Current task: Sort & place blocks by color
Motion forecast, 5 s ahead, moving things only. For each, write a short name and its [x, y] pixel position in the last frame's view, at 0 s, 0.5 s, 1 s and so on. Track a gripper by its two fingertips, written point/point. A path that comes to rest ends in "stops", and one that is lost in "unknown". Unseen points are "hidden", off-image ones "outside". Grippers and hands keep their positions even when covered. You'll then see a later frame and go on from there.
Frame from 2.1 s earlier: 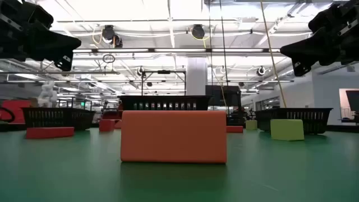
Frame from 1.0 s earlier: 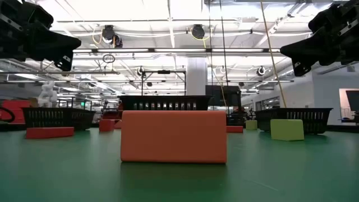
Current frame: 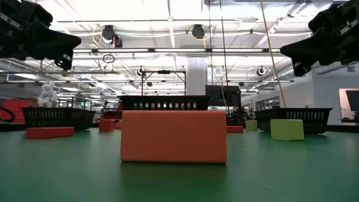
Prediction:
robot's left gripper: [79, 40]/[77, 38] [78, 22]/[77, 21] [91, 37]/[89, 34] [101, 62]/[105, 54] [117, 62]/[127, 57] [131, 74]/[141, 69] [141, 77]/[149, 72] [142, 77]/[150, 71] [143, 75]/[151, 69] stops
robot's right gripper: [284, 58]/[284, 58] [279, 52]/[279, 52] [275, 47]/[273, 49] [253, 34]/[256, 39] [233, 70]/[239, 70] [243, 101]/[248, 100] [246, 112]/[250, 111] [248, 116]/[252, 114] [249, 120]/[253, 118] [252, 124]/[256, 122] [249, 122]/[251, 121]

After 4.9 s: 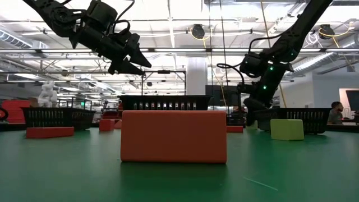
green cube block: [252, 125] [250, 118] [251, 91] [218, 67] [197, 71] [183, 82] hidden hidden hidden hidden hidden
robot's left gripper: [144, 73]/[152, 66] [144, 73]/[152, 67] [144, 73]/[152, 67] [146, 70]/[153, 63] [148, 68]/[155, 60] [148, 69]/[155, 61] [148, 69]/[155, 62] [147, 70]/[154, 63] [143, 64]/[149, 56] [142, 58]/[148, 49] [142, 58]/[148, 49]
robot's right gripper: [248, 122]/[251, 121] [246, 114]/[248, 113] [247, 88]/[249, 87] [216, 61]/[216, 65] [193, 61]/[191, 67] [179, 83]/[179, 86] [179, 80]/[179, 88] [169, 65]/[174, 71] [164, 103]/[171, 105] [166, 119]/[174, 118] [163, 117]/[171, 116]

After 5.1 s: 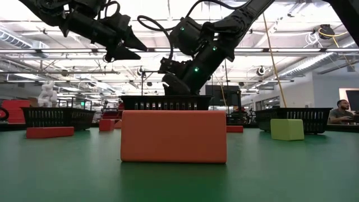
robot's left gripper: [142, 58]/[148, 49] [142, 58]/[148, 49] [142, 58]/[148, 50] [141, 61]/[147, 52] [144, 54]/[150, 45] [144, 55]/[150, 46] [144, 56]/[149, 46] [149, 43]/[154, 35] [152, 35]/[157, 27] [159, 46]/[164, 37] [158, 59]/[162, 50]
robot's right gripper: [163, 117]/[171, 116] [162, 125]/[171, 123] [165, 124]/[168, 123] [199, 90]/[200, 89] [263, 93]/[265, 93] [268, 100]/[272, 100] [228, 55]/[235, 61] [225, 66]/[233, 67] [223, 65]/[230, 65] [225, 67]/[233, 67] [210, 84]/[216, 86]

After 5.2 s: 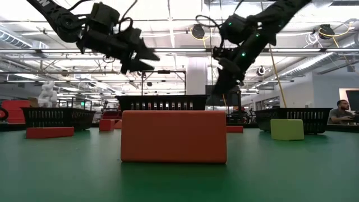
flat red block: [232, 129] [232, 129] [232, 129] [233, 129] [243, 92] [274, 88] [287, 103] hidden hidden hidden hidden
robot's left gripper: [155, 69]/[160, 61] [153, 74]/[158, 66] [156, 69]/[161, 59] [154, 73]/[159, 64] [155, 74]/[159, 64] [155, 73]/[160, 63] [156, 74]/[160, 64] [152, 80]/[157, 70] [133, 97]/[142, 91] [119, 92]/[130, 91] [114, 108]/[127, 110]
robot's right gripper: [215, 94]/[220, 95] [233, 111]/[233, 109] [232, 126]/[231, 124] [232, 132]/[231, 131] [236, 91]/[236, 91] [274, 86]/[275, 86] [286, 105]/[287, 105] [285, 107]/[287, 106] [278, 99]/[280, 99] [226, 55]/[230, 60] [221, 47]/[224, 51]

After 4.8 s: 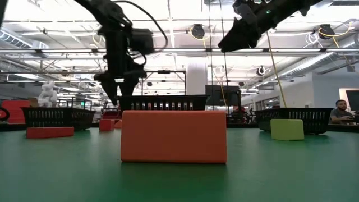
thick red rectangular block: [107, 125] [107, 125] [107, 125] [107, 125] [109, 125] [108, 125] [106, 125] [106, 125] [133, 116] [170, 96] [194, 61]
robot's left gripper: [116, 106]/[128, 107] [106, 114]/[119, 118] [104, 118]/[117, 123] [101, 120]/[115, 125] [113, 125]/[127, 128] [107, 123]/[115, 126] [112, 122]/[112, 126] [112, 125]/[112, 127] [137, 118]/[138, 120] [174, 92]/[176, 91] [196, 58]/[198, 54]
robot's right gripper: [220, 46]/[223, 51] [226, 48]/[228, 52] [229, 45]/[232, 49] [230, 46]/[233, 51] [230, 46]/[233, 51] [231, 47]/[233, 52] [231, 48]/[234, 52] [234, 51]/[236, 54] [238, 48]/[241, 51] [239, 54]/[242, 56] [243, 51]/[247, 53]

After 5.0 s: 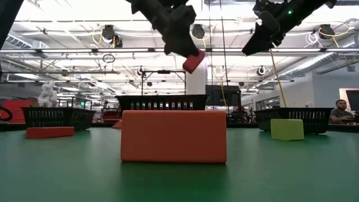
thick red rectangular block: [194, 61] [196, 56] [184, 72] [174, 86] hidden [214, 49] [216, 41] [219, 33] [223, 24] [225, 26] [227, 38]
robot's left gripper: [196, 58]/[198, 54] [197, 54]/[199, 50] [185, 72]/[188, 69] [169, 92]/[172, 91] [164, 102]/[167, 102] [214, 46]/[216, 40] [218, 34]/[220, 27] [214, 39]/[216, 33] [223, 18]/[224, 10] [223, 17]/[225, 9] [211, 38]/[213, 30]
robot's right gripper: [243, 51]/[247, 53] [246, 50]/[249, 53] [246, 50]/[249, 52] [243, 57]/[247, 59] [240, 63]/[243, 64] [232, 54]/[235, 57] [225, 40]/[226, 47] [224, 32]/[225, 45] [222, 28]/[222, 41] [220, 29]/[220, 35] [230, 53]/[231, 56]

